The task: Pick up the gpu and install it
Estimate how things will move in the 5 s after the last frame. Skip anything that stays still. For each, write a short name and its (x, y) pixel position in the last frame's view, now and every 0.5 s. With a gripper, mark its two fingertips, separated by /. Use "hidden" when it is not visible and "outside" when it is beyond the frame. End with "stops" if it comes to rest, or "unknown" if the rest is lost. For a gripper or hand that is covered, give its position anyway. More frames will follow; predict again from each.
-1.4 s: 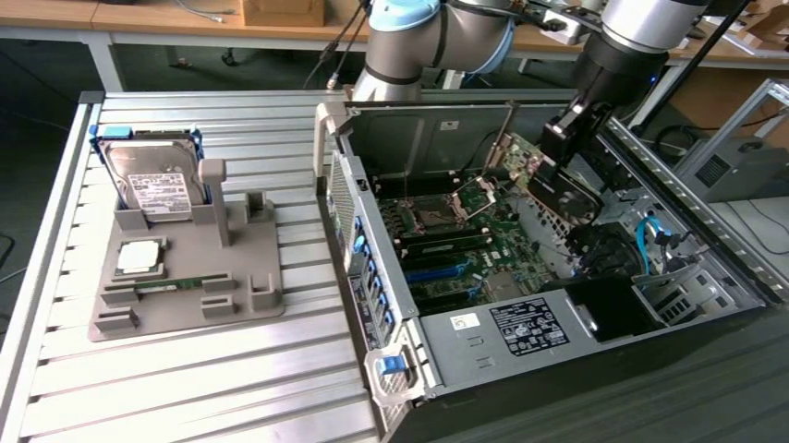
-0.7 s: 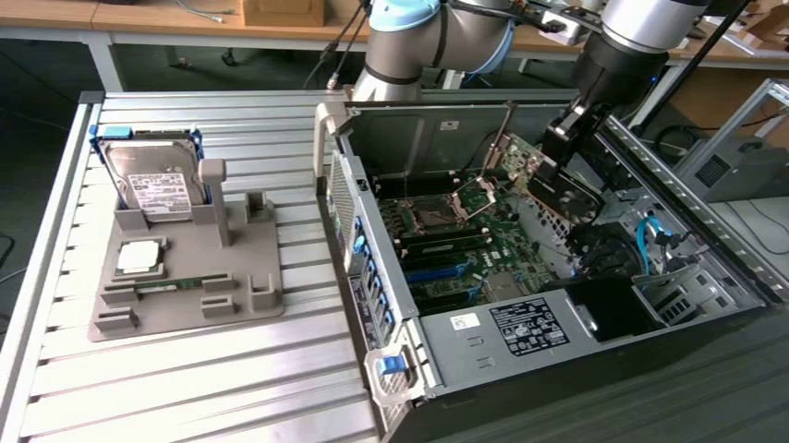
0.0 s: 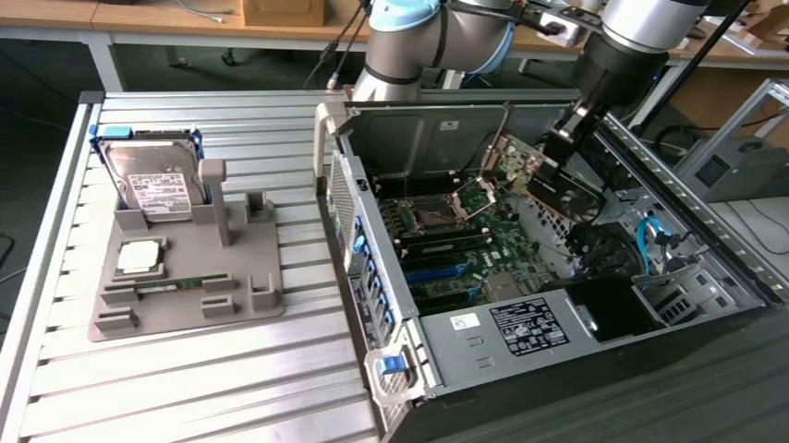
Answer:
graphics card: (547, 175) (546, 175) (544, 175) (542, 176) (539, 176) (535, 176) (532, 176) (527, 177) (524, 177) stops
black robot gripper: (547, 175)/(554, 167) (547, 175)/(553, 167) (547, 175)/(552, 168) (545, 176)/(550, 168) (543, 176)/(548, 169) (540, 176)/(545, 169) (537, 176)/(541, 169) (534, 177)/(537, 170) (532, 177)/(534, 170) stops

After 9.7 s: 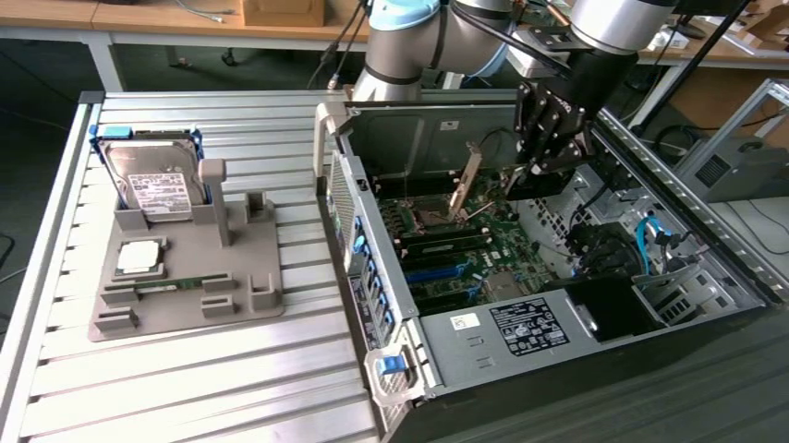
graphics card: (515, 182) (512, 183) (509, 184) (504, 187) (499, 189) (494, 192) (492, 194) (488, 195) (483, 197) (480, 198) (477, 200)
black robot gripper: (531, 178)/(525, 171) (528, 179)/(522, 172) (524, 181)/(518, 173) (519, 183)/(514, 176) (514, 186)/(509, 178) (509, 188)/(504, 181) (506, 190)/(502, 183) (503, 192)/(498, 184) (498, 193)/(493, 186) (495, 195)/(490, 187) (492, 196)/(487, 189)

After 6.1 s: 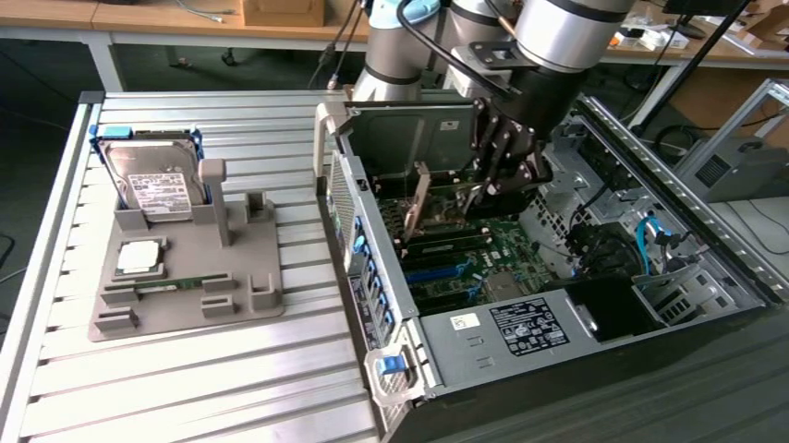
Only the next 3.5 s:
graphics card: (470, 203) (466, 206) (464, 208) (464, 209) (462, 212) stops
black robot gripper: (485, 199)/(480, 192) (481, 202)/(476, 195) (479, 204)/(474, 197) (477, 207)/(472, 199) (476, 209)/(471, 202) (474, 211)/(469, 204) stops

